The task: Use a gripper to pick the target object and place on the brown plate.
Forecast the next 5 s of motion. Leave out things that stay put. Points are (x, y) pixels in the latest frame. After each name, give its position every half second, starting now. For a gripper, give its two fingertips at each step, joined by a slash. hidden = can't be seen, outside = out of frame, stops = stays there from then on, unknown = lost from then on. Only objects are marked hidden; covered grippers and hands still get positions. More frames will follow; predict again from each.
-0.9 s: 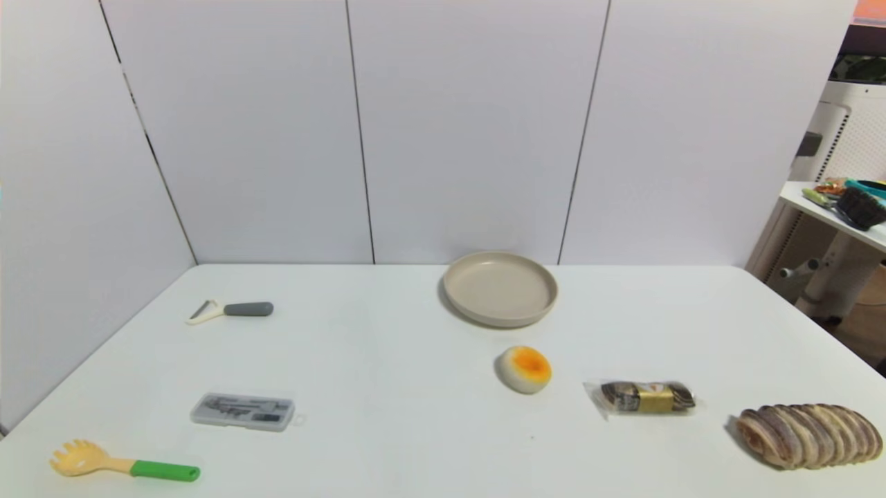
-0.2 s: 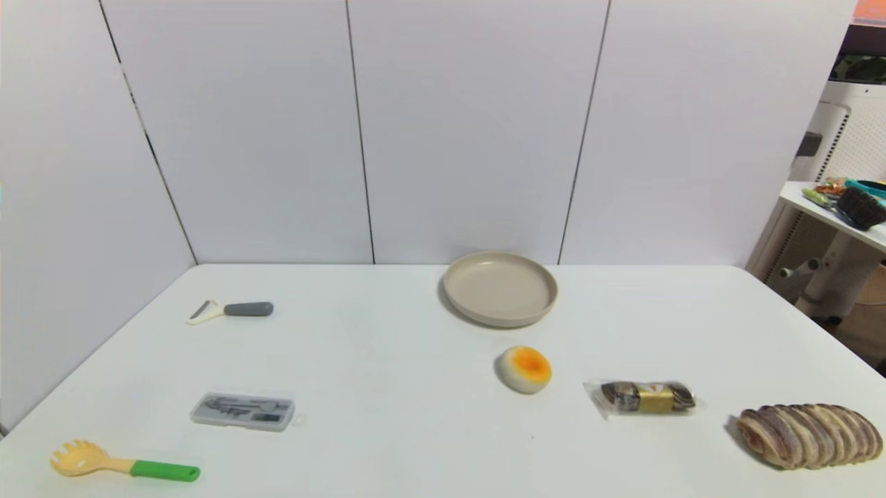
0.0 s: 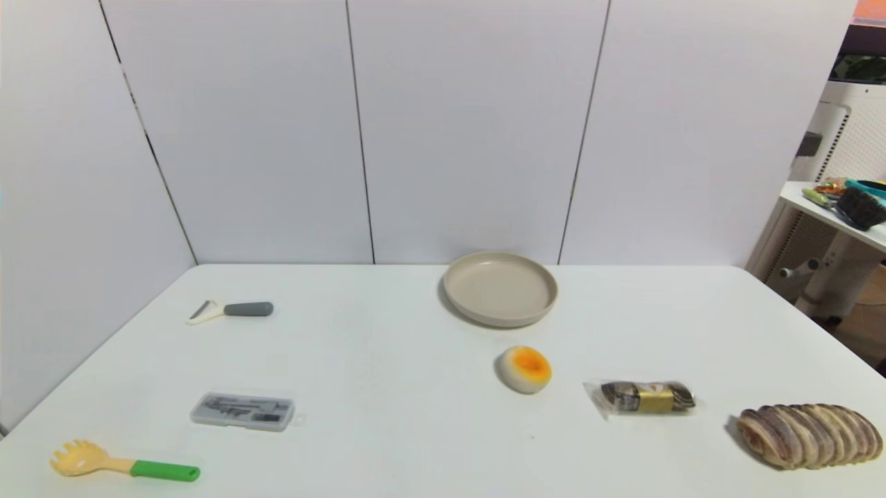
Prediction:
clear plastic case with dark contents: (244, 411) (244, 411) (244, 411) (244, 411) (244, 411) (244, 411) (244, 411) (244, 411) (242, 411) (320, 337) (398, 263)
robot's left gripper: outside outside/(50, 492) (19, 235)/(106, 289) (182, 318)/(159, 401) (227, 342)/(199, 411) (247, 351)/(222, 416) (254, 369)/(226, 435) (254, 375)/(228, 437) (249, 394)/(239, 417) (273, 350)/(268, 370) (392, 242)/(396, 259)

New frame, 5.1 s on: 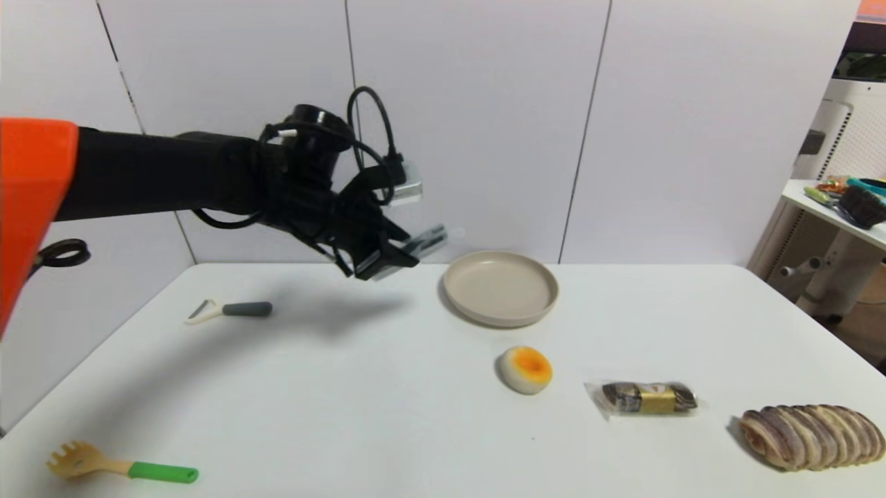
clear plastic case with dark contents: (408, 253) (439, 247) (469, 240) (486, 248) (494, 264) (501, 280) stops
robot's left gripper: (407, 233)/(412, 249) (461, 206)/(470, 220) (479, 218)/(488, 231) (482, 221)/(497, 243) (472, 207)/(495, 242) (365, 218)/(396, 265) (171, 350)/(216, 422) (53, 424)/(133, 497) (10, 484)/outside outside outside

